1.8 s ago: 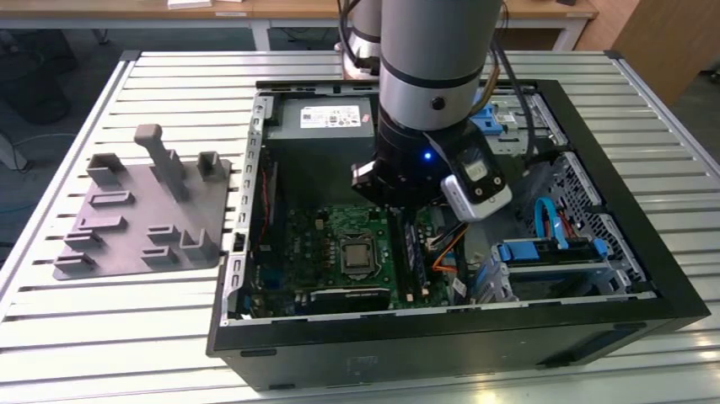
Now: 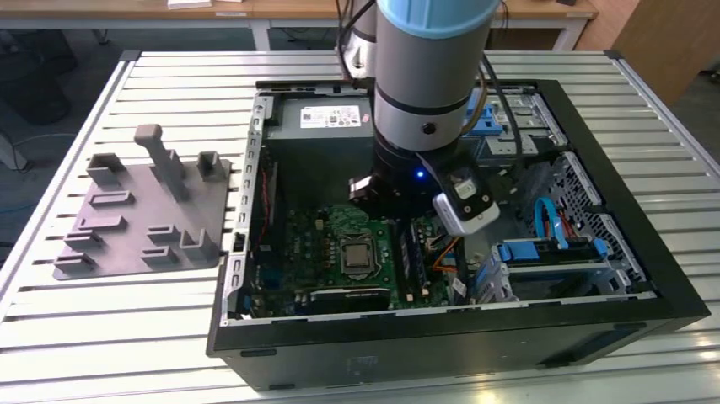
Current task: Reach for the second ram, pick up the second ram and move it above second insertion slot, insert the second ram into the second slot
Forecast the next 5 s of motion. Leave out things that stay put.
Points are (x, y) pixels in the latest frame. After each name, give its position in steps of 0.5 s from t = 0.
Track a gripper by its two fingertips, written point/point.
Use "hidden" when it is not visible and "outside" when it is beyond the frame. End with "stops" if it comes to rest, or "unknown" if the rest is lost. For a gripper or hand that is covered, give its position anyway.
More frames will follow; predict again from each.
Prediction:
dark RAM stick: (401, 241) (399, 245) (399, 247) (399, 250) (399, 254) stops
gripper: (403, 232)/(401, 232) (402, 235)/(399, 235) (401, 239)/(399, 239) (401, 243)/(398, 243) (400, 246)/(397, 246) stops

